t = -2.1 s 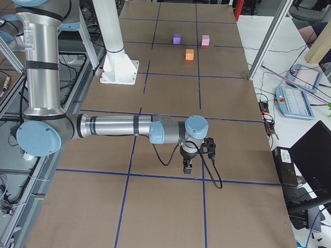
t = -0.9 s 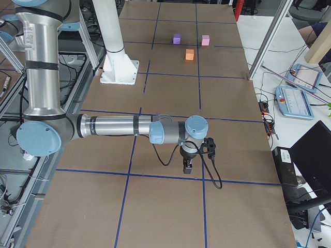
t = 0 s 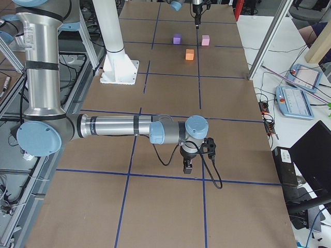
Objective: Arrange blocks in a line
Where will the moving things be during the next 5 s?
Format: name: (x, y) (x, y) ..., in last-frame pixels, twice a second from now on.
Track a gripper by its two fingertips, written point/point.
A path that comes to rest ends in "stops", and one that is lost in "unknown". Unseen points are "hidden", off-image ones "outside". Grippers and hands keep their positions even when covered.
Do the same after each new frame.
orange block: (190, 54) (190, 54) (190, 54) (190, 54) (190, 54) (192, 50) (194, 43) (194, 33) (194, 31) (194, 33) (193, 35)
robot's left gripper: (196, 26)/(194, 30) (188, 43)/(188, 49) (188, 46)/(188, 52) (188, 48)/(188, 54) (187, 51)/(187, 57) (186, 55)/(186, 60) (190, 45)/(190, 48) (191, 32)/(190, 35) (190, 31)/(189, 35) (190, 35)/(189, 38) (190, 36)/(190, 39)

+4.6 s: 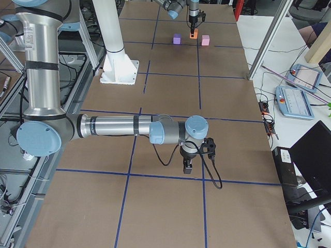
orange block: (194, 34) (193, 36) (192, 38) stops
robot's left gripper: (190, 35)/(189, 38) (190, 37)/(190, 40) (189, 39)/(189, 43) (187, 41)/(187, 44) (187, 41)/(187, 44) (187, 41)/(187, 44) (187, 39)/(187, 44) (187, 38)/(186, 42) (188, 27)/(188, 31) (193, 11)/(193, 16) (196, 0)/(196, 5)

